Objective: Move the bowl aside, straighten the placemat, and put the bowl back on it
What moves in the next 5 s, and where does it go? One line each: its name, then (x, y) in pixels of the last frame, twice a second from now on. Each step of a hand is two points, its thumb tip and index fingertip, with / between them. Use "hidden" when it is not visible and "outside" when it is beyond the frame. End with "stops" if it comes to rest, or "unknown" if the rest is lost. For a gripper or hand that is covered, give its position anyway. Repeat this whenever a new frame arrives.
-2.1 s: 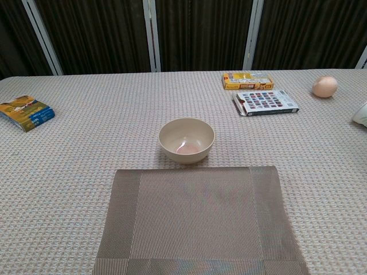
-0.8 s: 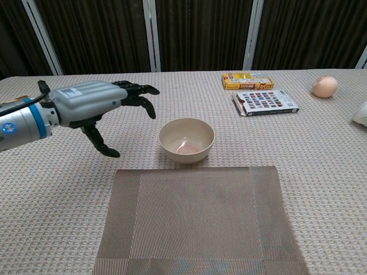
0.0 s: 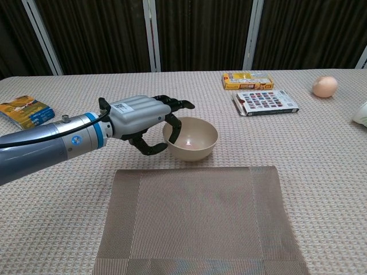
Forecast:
beige bowl: (190, 139) (182, 131) (99, 108) (33, 132) (28, 135) stops
left robot hand: (166, 146)/(171, 142) (155, 128)/(161, 125) (73, 107)/(79, 103) (9, 140)/(19, 126) (9, 132)/(38, 77) (40, 220)/(74, 184) (64, 260)/(93, 243) (82, 274)/(110, 274) (91, 274)/(111, 274) (101, 274)/(118, 273) (111, 274)/(126, 271)

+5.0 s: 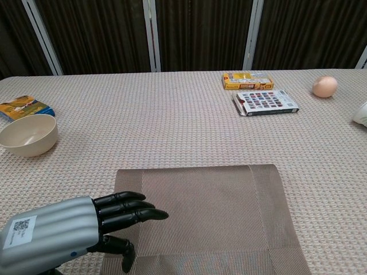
brown woven placemat: (201, 221) (203, 220) (204, 220) (204, 219) (205, 217) (205, 206) (198, 173) (173, 167) (169, 169) stops
left robot hand: (111, 274)/(126, 271) (114, 274)/(126, 273) (116, 274)/(124, 274) (116, 273)/(122, 273) (123, 242)/(129, 245) (149, 142)/(154, 141) (132, 80)/(135, 76) (97, 92)/(97, 71) (73, 99)/(70, 49) (57, 89)/(53, 34) outside

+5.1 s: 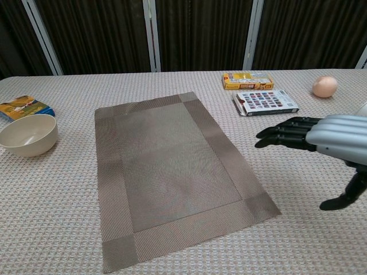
brown woven placemat: (169, 169) (169, 169) (169, 169) (168, 168) (166, 166) (165, 166) (165, 165) (190, 169) (229, 169) (238, 153) (244, 144)
right robot hand: (322, 207)/(256, 146) (285, 217)/(226, 164) (276, 223)/(219, 174) (267, 214)/(216, 167) (258, 205)/(214, 163) (255, 199)/(220, 170) (253, 192)/(237, 183) (291, 173)/(286, 173) (335, 126)/(329, 126) (325, 85)/(320, 86) (335, 76)/(316, 56)

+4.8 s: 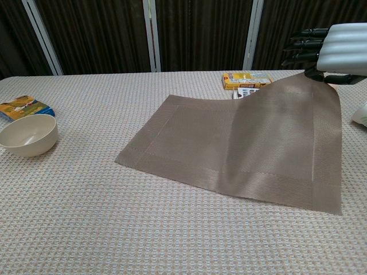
brown woven placemat: (244, 144) (245, 146) (245, 146) (245, 146) (245, 146) (246, 146) (246, 146) (247, 148) (251, 157) (241, 172) (215, 188)
left robot hand: outside outside (44, 150)/(80, 80) (82, 154)/(114, 107) (120, 161)/(145, 134) (137, 162)/(156, 145) (146, 157)/(159, 149) (154, 153)/(158, 153) (159, 163)/(165, 162) (146, 185)/(153, 185) (105, 203)/(111, 206)
right robot hand: (326, 79)/(321, 80) (349, 72)/(309, 20) outside outside outside outside outside outside outside outside outside

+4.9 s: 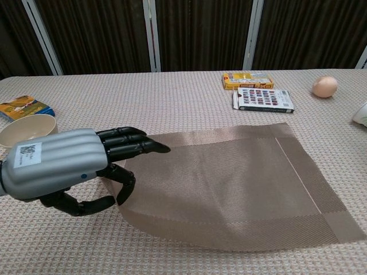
beige bowl: (28, 135) (28, 135) (28, 135) (28, 135) (28, 135) (28, 134) (29, 130) (58, 115) (140, 132) (175, 162) (173, 176)
brown woven placemat: (221, 186) (192, 197) (180, 202) stops
left robot hand: (114, 200)/(119, 203) (72, 215)/(80, 217) (45, 243)/(72, 222) (8, 212)/(64, 144) (0, 152)/(16, 116) (1, 152)/(11, 129) (6, 145)/(9, 136) (35, 130)/(38, 125) (110, 146)/(114, 142) (143, 176)/(148, 170) (132, 190)/(148, 163)

